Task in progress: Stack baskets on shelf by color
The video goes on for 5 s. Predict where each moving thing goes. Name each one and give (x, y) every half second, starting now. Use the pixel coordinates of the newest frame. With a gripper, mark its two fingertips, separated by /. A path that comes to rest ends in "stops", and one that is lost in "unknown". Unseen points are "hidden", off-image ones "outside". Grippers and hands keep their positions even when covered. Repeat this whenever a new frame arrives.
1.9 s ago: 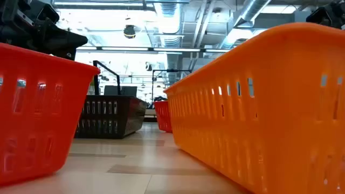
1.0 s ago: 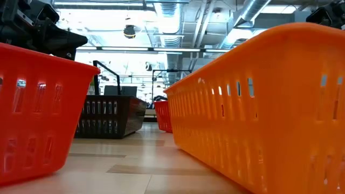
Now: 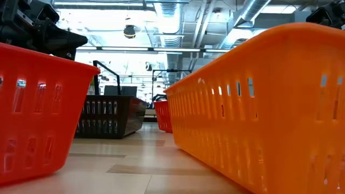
robot's left gripper: (87, 41)/(87, 41) (87, 41)/(87, 41) (87, 41)/(87, 41) (87, 41)/(87, 41) (87, 41)/(87, 41) (87, 41)/(87, 41) (91, 43)/(91, 43) (91, 39)/(91, 39) (95, 50)/(95, 50) stops
robot's right gripper: (289, 51)/(282, 56) (289, 51)/(282, 56) (289, 51)/(282, 56) (289, 51)/(282, 56) (289, 51)/(282, 56) (289, 51)/(282, 56) (289, 51)/(282, 56) (286, 53)/(280, 57) (280, 57)/(275, 60) (282, 53)/(277, 59) (281, 52)/(278, 61)

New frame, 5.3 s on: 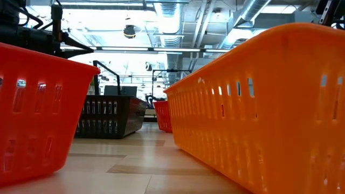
red slotted plastic basket: (182, 116) (182, 116) (182, 116) (182, 116) (182, 116) (182, 116) (182, 116) (184, 116) (188, 115) hidden (213, 90)
robot's left gripper: (94, 52)/(94, 52) (95, 51)/(95, 51) (90, 20)/(88, 14) outside outside (174, 55)/(186, 43) (171, 109)/(186, 105) (174, 111)/(180, 110) (181, 109)/(183, 109) (197, 85)/(197, 85) (192, 71)/(192, 71)
robot's right gripper: (281, 52)/(278, 61) (281, 51)/(278, 61) (295, 2)/(288, 12) outside/(283, 2) (285, 20)/(285, 35) (296, 51)/(299, 62) (296, 52)/(299, 62) (296, 52)/(299, 62) (297, 52)/(300, 62) (299, 55)/(302, 65) (300, 56)/(302, 65)

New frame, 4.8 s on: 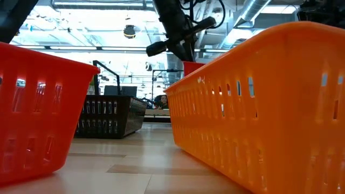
red slotted plastic basket: (212, 87) (213, 94) (214, 101) (215, 106) stops
robot's left gripper: (193, 70)/(193, 70) (199, 67)/(199, 67) (205, 92)/(205, 92) (201, 98)/(202, 98) (204, 92)/(204, 92) (197, 92)/(197, 92) (199, 90)/(202, 89) (198, 91)/(207, 87) (158, 51)/(169, 49) (75, 48)/(92, 50) (15, 72)/(38, 76)

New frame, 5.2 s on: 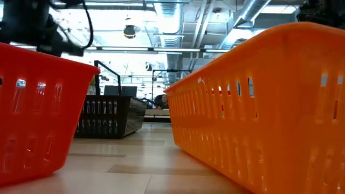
red slotted plastic basket: hidden hidden hidden hidden (76, 61) (136, 67) (197, 74) (220, 83) (219, 94) (219, 98) (219, 98)
robot's left gripper: (2, 87)/(27, 92) outside/(18, 111) (9, 109)/(10, 110) (19, 81)/(19, 81) (88, 34)/(88, 34) (153, 42)/(153, 42) (184, 61)/(184, 61) (202, 75)/(202, 75) (199, 76)/(199, 76) (201, 85)/(201, 85) (204, 85)/(204, 84)

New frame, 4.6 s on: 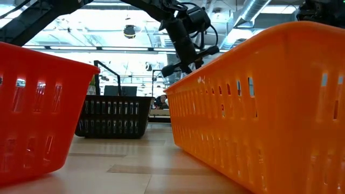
robot's left gripper: (201, 85)/(201, 85) (203, 85)/(204, 85) (201, 86)/(205, 84) (200, 80)/(206, 77) (204, 68)/(204, 67) (207, 78)/(207, 78) (207, 76)/(207, 76) (221, 53)/(221, 53) (211, 79)/(211, 79) (207, 85)/(207, 85) (199, 91)/(199, 91)

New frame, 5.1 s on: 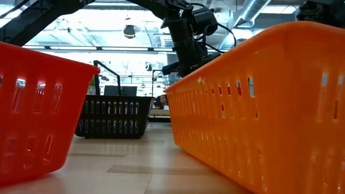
robot's left gripper: (198, 92)/(198, 92) (197, 87)/(201, 86) (196, 92)/(209, 87) (193, 96)/(203, 92) (192, 97)/(202, 93) (190, 97)/(200, 94) (188, 69)/(197, 63) (124, 1)/outside outside (76, 18)/outside (63, 77)/(17, 59)

